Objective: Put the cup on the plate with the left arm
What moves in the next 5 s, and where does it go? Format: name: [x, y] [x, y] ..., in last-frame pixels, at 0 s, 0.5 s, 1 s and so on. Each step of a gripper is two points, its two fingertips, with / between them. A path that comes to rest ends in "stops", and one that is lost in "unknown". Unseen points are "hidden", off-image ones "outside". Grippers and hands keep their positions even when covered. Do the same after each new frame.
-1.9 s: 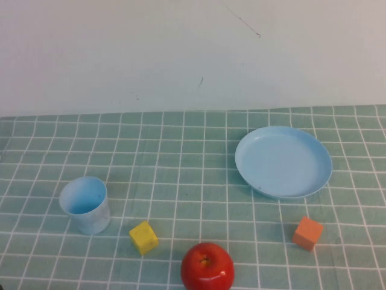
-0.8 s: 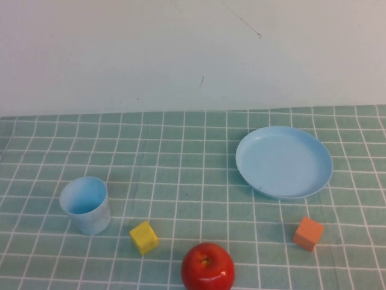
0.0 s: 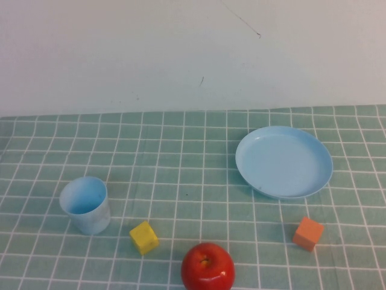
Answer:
light blue cup: [85, 205] [85, 205] [85, 205] [85, 205] [85, 205] [104, 190] [195, 110] [248, 111] [271, 140] [281, 146] [283, 145]
robot's left gripper: outside outside [26, 109]/[26, 109] [49, 153]/[74, 152] [52, 183]/[81, 184] [74, 196]/[76, 196] [154, 91]/[155, 91] [234, 113]/[235, 113] [252, 131]/[253, 131] [259, 145]/[262, 146] [256, 131]/[278, 135]

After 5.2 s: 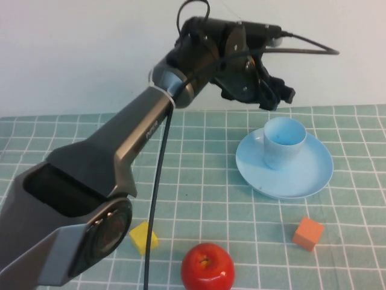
robot's left gripper: [248, 99]/[271, 104] outside outside outside [131, 121]/[132, 122] [91, 161]/[91, 161] outside outside outside outside outside

